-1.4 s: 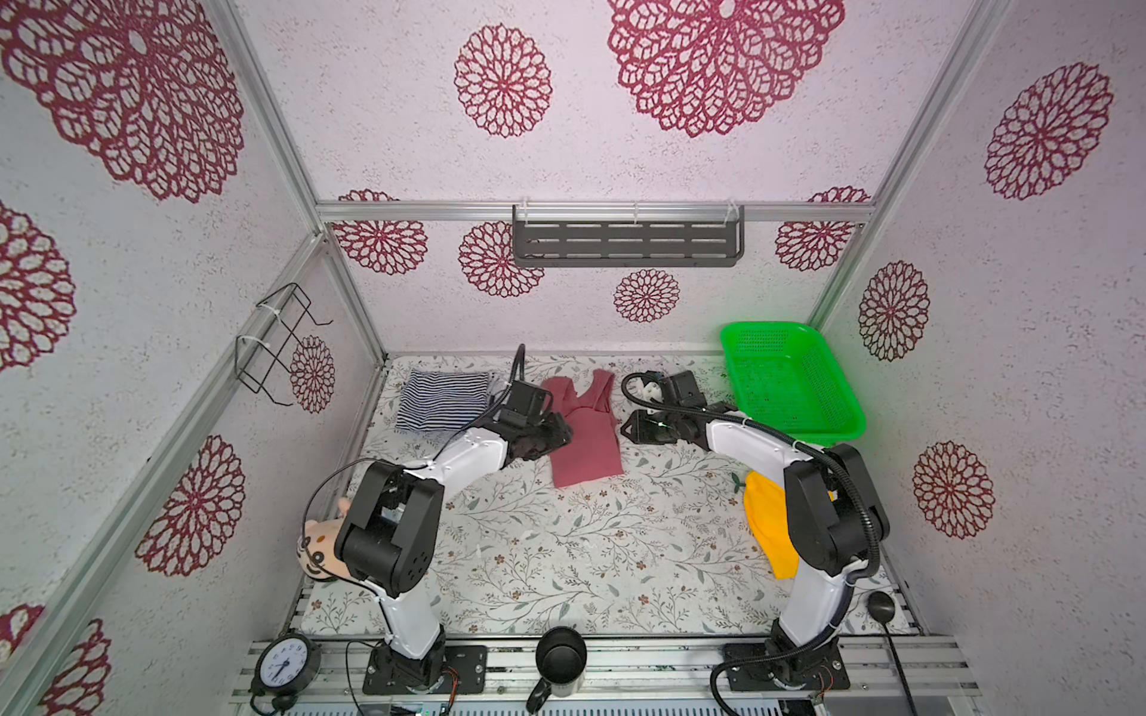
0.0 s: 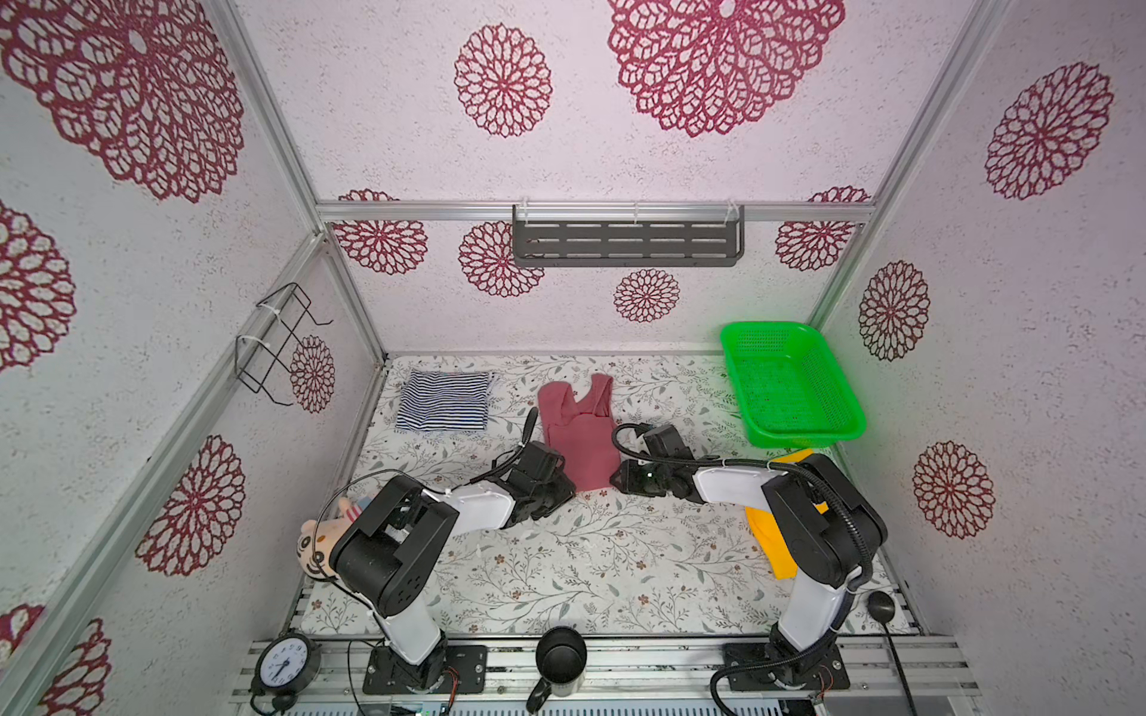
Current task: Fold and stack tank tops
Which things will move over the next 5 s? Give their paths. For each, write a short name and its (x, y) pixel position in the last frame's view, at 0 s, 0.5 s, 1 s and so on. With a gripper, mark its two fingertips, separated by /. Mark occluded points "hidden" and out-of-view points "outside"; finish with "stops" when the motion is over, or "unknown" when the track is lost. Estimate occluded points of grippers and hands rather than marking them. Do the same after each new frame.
red tank top: (580, 435) (582, 435) (586, 428) (584, 428) (584, 419) (584, 419) (585, 419) (587, 419) (587, 419) (587, 419) (575, 412)
robot's left gripper: (561, 497)/(574, 488) (561, 489)/(562, 489) (562, 458)/(563, 458) (552, 418)/(553, 417) (546, 400)/(556, 394) (539, 393)/(556, 382) (554, 416)/(574, 402) (535, 400)/(562, 381) (539, 438)/(563, 417) (561, 434)/(569, 426) (564, 407)/(565, 406)
robot's right gripper: (611, 480)/(623, 482) (618, 478)/(619, 478) (617, 452)/(618, 452) (612, 417)/(613, 417) (604, 393)/(615, 394) (605, 400)/(616, 401) (616, 416)/(625, 417) (613, 408)/(639, 413) (610, 413)/(631, 420) (608, 415)/(620, 420) (596, 415)/(597, 415)

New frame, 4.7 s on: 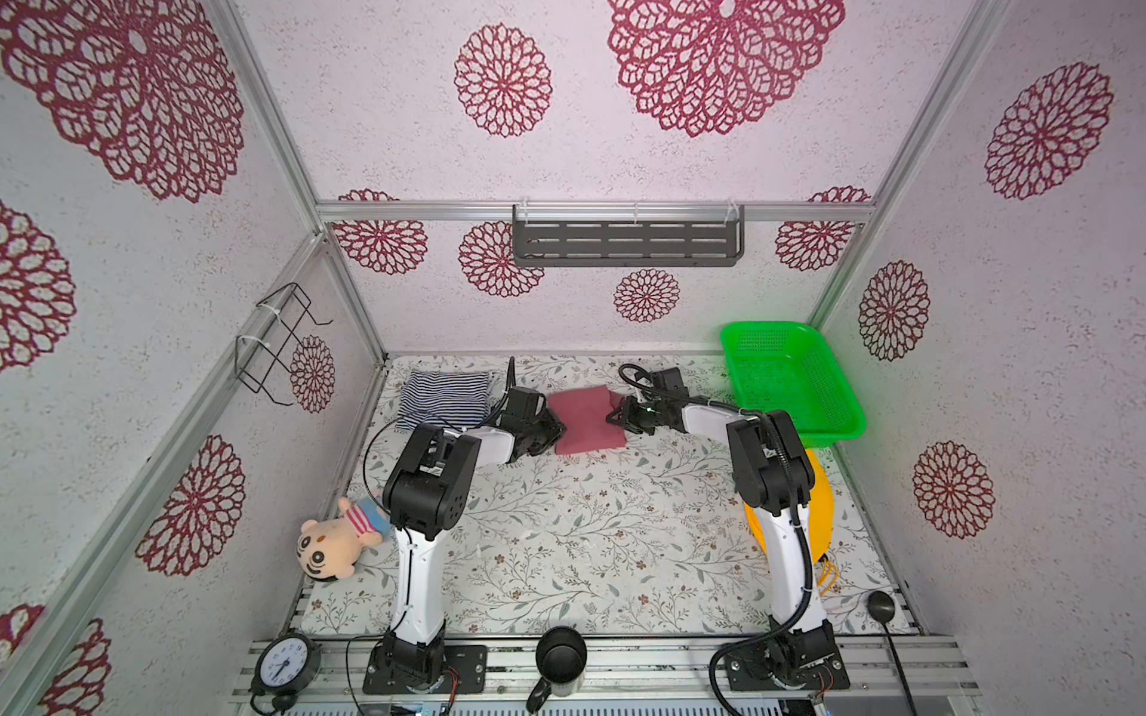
red tank top: (585, 419) (568, 408) (525, 378) (465, 390) (443, 404) stops
robot's left gripper: (563, 430)/(565, 428) (553, 395)/(555, 394) (518, 361)/(520, 360) (441, 367)/(443, 366) (406, 392)/(430, 380) (367, 391)/(407, 378) (397, 446)/(442, 434) (404, 457)/(447, 446) (404, 446)/(446, 434) (386, 445)/(428, 431) (386, 454)/(429, 439)
robot's right gripper: (606, 418)/(611, 421) (576, 410)/(586, 414) (606, 381)/(626, 386) (629, 414)/(653, 414) (639, 426)/(665, 425) (691, 432)/(733, 433) (725, 456)/(772, 458) (733, 455)/(779, 459) (747, 454)/(794, 463) stops

